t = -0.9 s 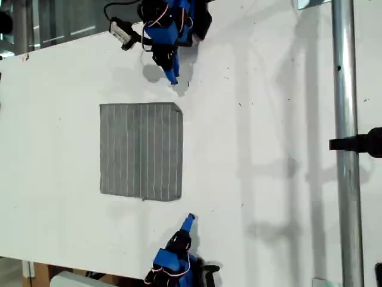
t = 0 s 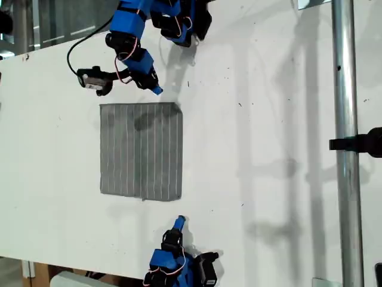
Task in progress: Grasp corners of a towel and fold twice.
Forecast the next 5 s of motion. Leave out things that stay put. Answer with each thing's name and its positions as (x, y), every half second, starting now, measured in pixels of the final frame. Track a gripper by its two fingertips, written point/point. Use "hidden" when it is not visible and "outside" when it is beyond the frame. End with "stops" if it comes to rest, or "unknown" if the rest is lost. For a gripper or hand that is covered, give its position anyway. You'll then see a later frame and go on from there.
gray striped towel: (141, 151) (141, 151) (141, 151) (140, 150) (140, 150) (140, 150) (140, 150) (146, 149) (151, 147) (150, 143) (145, 141)
robot's left gripper: (183, 215)/(183, 215) (183, 215)/(183, 215) (183, 215)/(183, 215) (181, 214)/(181, 214) (167, 208)/(167, 209) (165, 195)/(155, 207) (174, 191)/(167, 201) (174, 189)/(174, 190) (182, 197)/(181, 197) (145, 184)/(145, 185) (134, 179)/(134, 179)
robot's right gripper: (156, 88)/(157, 88) (164, 97)/(173, 110) (167, 100)/(175, 112) (166, 102)/(166, 103) (166, 102)/(167, 103) (167, 103)/(167, 103) (168, 103)/(168, 103) (169, 102)/(169, 102) (183, 100)/(183, 100) (141, 94)/(141, 95) (136, 91)/(136, 91)

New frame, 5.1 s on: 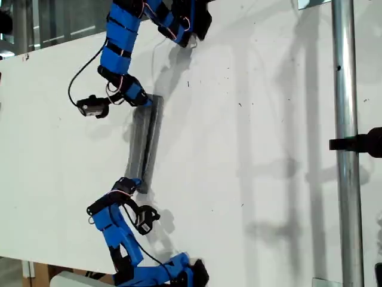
gray striped towel: (145, 142) (146, 142) (145, 143) (145, 143) (145, 143) (144, 146) (153, 130) (156, 132) (159, 136) (159, 140) (159, 141)
robot's left gripper: (140, 182)/(139, 182) (149, 187)/(146, 192) (141, 201)/(135, 212) (162, 212)/(159, 219) (184, 211)/(183, 213) (186, 211)/(184, 213) (186, 211)/(185, 213) (187, 212)/(186, 214) (188, 212)/(186, 214) (188, 212)/(187, 214) (194, 218)/(192, 221)
robot's right gripper: (148, 93)/(149, 94) (158, 90)/(161, 97) (146, 73)/(146, 81) (154, 72)/(151, 92) (158, 79)/(152, 100) (149, 100)/(143, 116) (156, 85)/(156, 85) (149, 86)/(149, 87) (145, 128)/(145, 128) (128, 151)/(126, 154) (163, 83)/(163, 83)

